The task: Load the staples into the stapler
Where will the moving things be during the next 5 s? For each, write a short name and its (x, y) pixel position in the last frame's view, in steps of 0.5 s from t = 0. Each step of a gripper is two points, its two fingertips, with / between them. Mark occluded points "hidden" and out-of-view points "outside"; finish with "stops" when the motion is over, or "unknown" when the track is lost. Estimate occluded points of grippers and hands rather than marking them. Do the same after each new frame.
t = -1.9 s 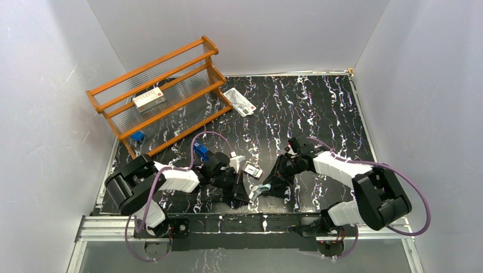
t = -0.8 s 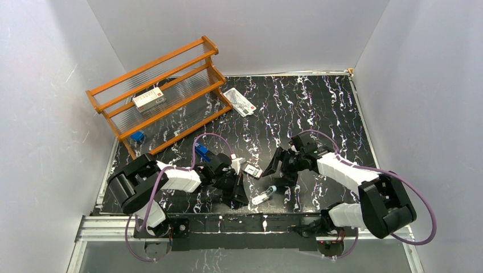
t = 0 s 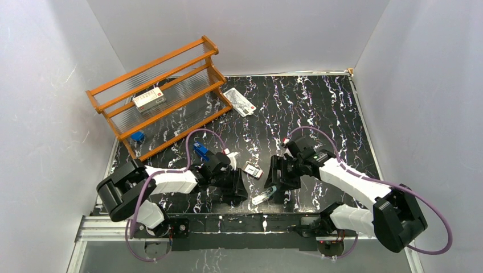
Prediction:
small white and teal stapler: (264, 195) (264, 195) (263, 186) (263, 177) (269, 180) (272, 176) stops
robot's left gripper: (245, 194)/(247, 195) (240, 190)/(243, 190) (237, 189)/(240, 189) (233, 188)/(236, 188) (231, 174)/(234, 174) (228, 174)/(231, 174) (228, 174)/(231, 173) stops
robot's right gripper: (265, 186)/(280, 189) (265, 190)/(274, 190) (267, 188)/(271, 187) (264, 170)/(267, 168) (271, 176)/(275, 172) (274, 167)/(278, 164) (271, 165)/(281, 157) (268, 160)/(286, 162) (265, 166)/(280, 174) (267, 171)/(279, 178) (267, 172)/(274, 176)

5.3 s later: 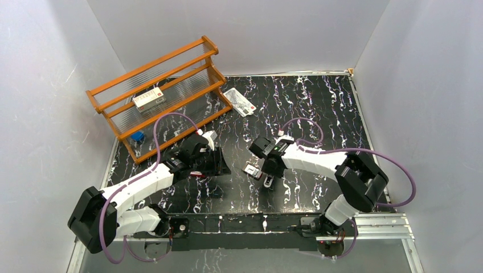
small white and teal stapler: (271, 175) (280, 162) (279, 158) stops
large blue stapler: (208, 157) (208, 157) (208, 157) (208, 157) (208, 157) (208, 157) (210, 158) (224, 164) (230, 167) stops
robot's left gripper: (225, 173)/(231, 172) (225, 174)/(231, 173) (224, 174)/(230, 173) (221, 167)/(227, 166) (193, 157)/(207, 151) (175, 163)/(189, 153) (175, 168)/(190, 157) (190, 169)/(205, 160) (213, 176)/(226, 168) (226, 178)/(236, 171) (229, 177)/(234, 174)
robot's right gripper: (269, 171)/(276, 174) (277, 159)/(284, 160) (275, 159)/(284, 158) (268, 155)/(283, 154) (229, 167)/(242, 158) (209, 164)/(220, 155) (211, 161)/(216, 157) (227, 161)/(233, 159) (232, 165)/(237, 167) stops

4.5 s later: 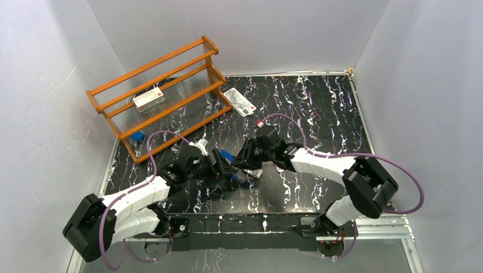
large blue stapler: (230, 165) (229, 165) (229, 164) (231, 163) (233, 160) (236, 157) (237, 156) (237, 155) (236, 155) (235, 155) (238, 153)
robot's left gripper: (226, 178)/(236, 172) (229, 178)/(234, 175) (231, 177)/(233, 176) (228, 180)/(228, 180) (227, 180)/(228, 180) (228, 180)/(228, 180) (228, 181)/(228, 181) (228, 181)/(229, 181) (229, 181)/(230, 181) (231, 186)/(231, 186) (229, 191)/(231, 190)
robot's right gripper: (232, 163)/(237, 166) (232, 163)/(237, 165) (233, 164)/(238, 166) (238, 161)/(243, 163) (247, 151)/(252, 153) (253, 138)/(258, 141) (253, 132)/(258, 135) (252, 128)/(257, 132) (249, 125)/(254, 128) (242, 126)/(249, 128) (234, 130)/(242, 130)

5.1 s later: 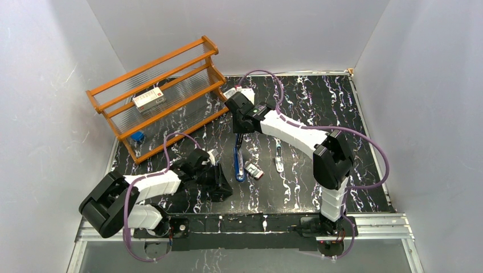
robot's left gripper: (229, 192)/(232, 191) (225, 191)/(233, 189) (230, 177)/(240, 172) (236, 170)/(241, 167) (240, 168)/(242, 167) (239, 170)/(241, 169) (239, 170)/(241, 169) (238, 172)/(242, 170) (234, 174)/(243, 170) (228, 162)/(240, 159) (205, 158)/(219, 156)
robot's right gripper: (237, 129)/(244, 129) (235, 129)/(242, 128) (233, 129)/(240, 128) (232, 130)/(240, 129) (232, 130)/(239, 128) (231, 126)/(238, 125) (229, 122)/(237, 122) (222, 110)/(236, 109) (230, 104)/(246, 103) (253, 134)/(267, 131) (259, 161)/(269, 157)

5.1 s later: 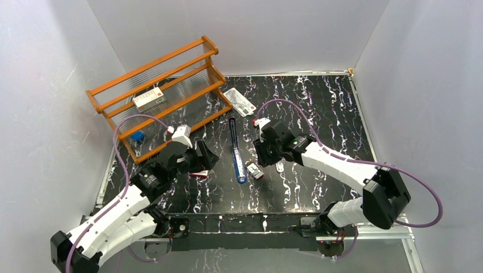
robot's right gripper: (259, 162)/(265, 158) (253, 165)/(256, 163) (245, 179)/(249, 177) (248, 181)/(254, 179) (250, 179)/(259, 176) (251, 173)/(262, 170) (250, 168)/(257, 163) (253, 166)/(259, 161) (254, 167)/(261, 165) stops

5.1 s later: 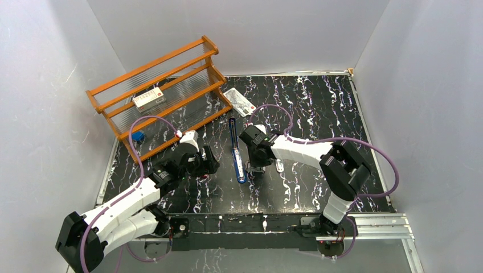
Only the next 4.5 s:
robot's right gripper: (254, 166)/(262, 165) (256, 167)/(263, 166) (258, 166)/(261, 166) (256, 162)/(259, 162) (256, 178)/(260, 178) (257, 187)/(262, 187) (256, 188)/(263, 187) (257, 186)/(264, 186) (258, 184)/(262, 184) (259, 182)/(262, 182)

